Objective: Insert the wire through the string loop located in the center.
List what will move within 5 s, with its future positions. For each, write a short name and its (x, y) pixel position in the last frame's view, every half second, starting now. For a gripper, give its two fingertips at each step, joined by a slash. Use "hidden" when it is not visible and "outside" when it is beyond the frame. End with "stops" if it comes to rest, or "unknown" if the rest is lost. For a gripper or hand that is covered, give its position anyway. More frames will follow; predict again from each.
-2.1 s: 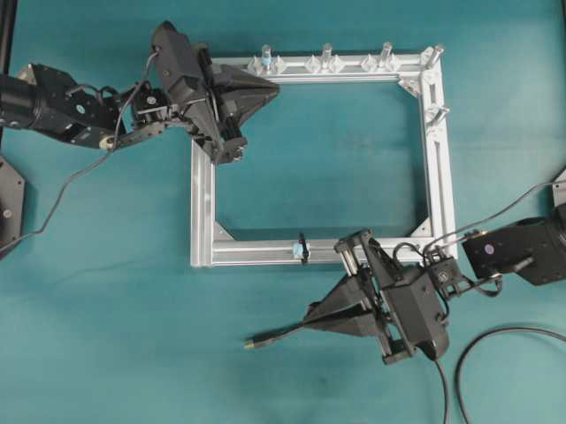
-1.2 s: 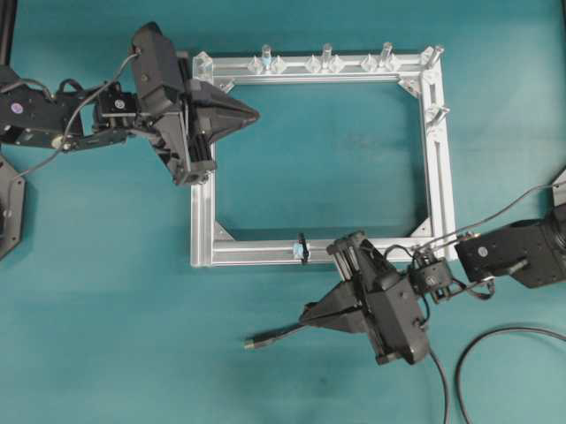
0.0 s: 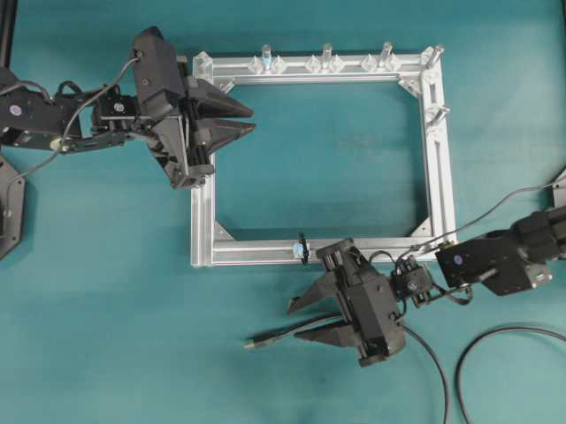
black USB cable: (431, 353) (431, 353) (431, 353) (431, 353) (435, 353) (446, 351) (464, 343) (468, 336) (473, 318) (476, 307) (464, 307)
robot's left gripper: (248, 109)/(254, 132) (246, 111)/(251, 134) (246, 111)/(251, 135) (247, 116)/(252, 140) (247, 116)/(253, 140) (246, 122)/(251, 146) (246, 124)/(251, 148) (247, 130)/(252, 154) (248, 137)/(252, 160) stops
robot's right gripper: (299, 346)/(288, 314) (295, 349)/(284, 319) (298, 344)/(290, 320) (296, 340)/(294, 332) (298, 344)/(296, 337) (323, 338)/(320, 330) (359, 322)/(356, 314) (367, 311)/(364, 302) (376, 267)/(374, 259) (387, 244)/(386, 235) (384, 244)/(383, 236)

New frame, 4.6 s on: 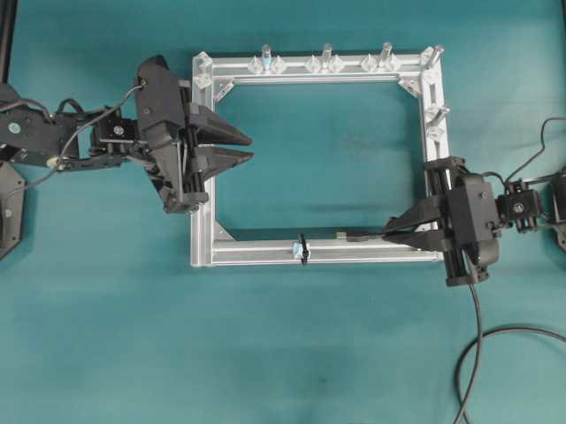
black USB cable: (477, 306) (461, 308) (445, 310) (431, 312) stops
robot's left gripper: (247, 137)/(251, 161) (247, 139)/(251, 163) (248, 142)/(252, 167) (248, 146)/(251, 170) (245, 153)/(248, 177) (239, 162)/(242, 214) (245, 176)/(246, 234) (272, 202)/(270, 259) (281, 220)/(278, 276) (285, 220)/(282, 276) (293, 222)/(290, 276)
robot's right gripper: (387, 244)/(386, 235) (380, 244)/(379, 236) (346, 250)/(345, 242) (316, 251)/(314, 243) stops

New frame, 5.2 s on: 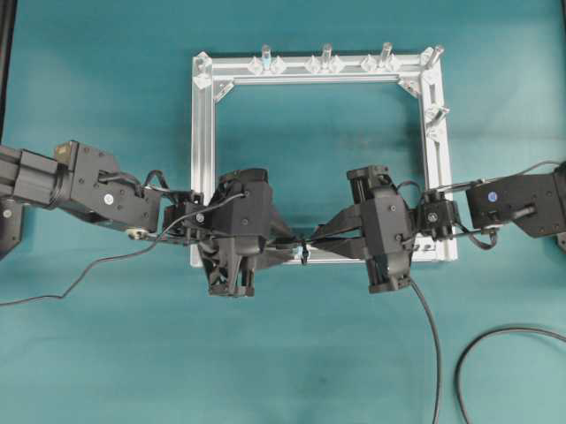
black USB cable: (429, 312) (429, 312) (429, 312) (429, 312) (428, 312) (412, 315) (384, 317) (361, 319) (348, 317) stops
robot's left gripper: (292, 236)/(291, 262) (292, 240)/(291, 257) (292, 240)/(291, 257) (292, 240)/(291, 257) (291, 241)/(290, 258) (274, 236)/(272, 253) (237, 230)/(236, 247) (201, 223)/(200, 240) (166, 221)/(166, 236) (154, 221)/(153, 234) (157, 231)/(156, 244)
robot's right gripper: (314, 251)/(313, 243) (314, 251)/(313, 243) (315, 251)/(314, 243) (317, 257)/(314, 237) (317, 263)/(312, 229) (326, 261)/(321, 227) stops

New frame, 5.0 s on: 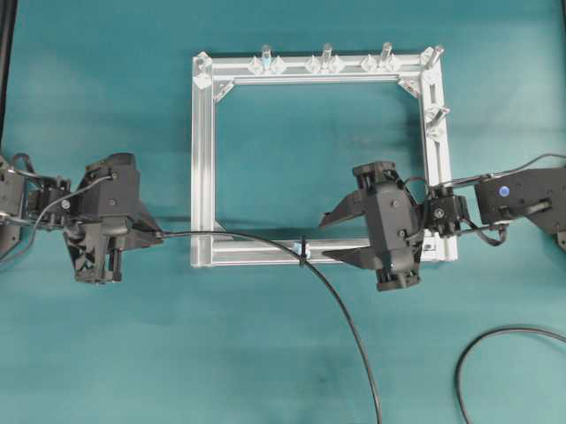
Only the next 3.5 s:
black USB cable: (347, 316) (354, 317) (359, 317) stops
robot's left gripper: (157, 232)/(156, 244) (163, 233)/(163, 246) (160, 222)/(158, 260) (163, 219)/(160, 259) (148, 201)/(144, 243) (128, 188)/(123, 232) (107, 176)/(102, 220) (109, 173)/(105, 215)
robot's right gripper: (324, 260)/(319, 226) (324, 260)/(319, 226) (324, 260)/(319, 226) (324, 260)/(319, 226) (330, 253)/(325, 217) (347, 247)/(342, 209) (362, 244)/(356, 205) (364, 229)/(359, 190)

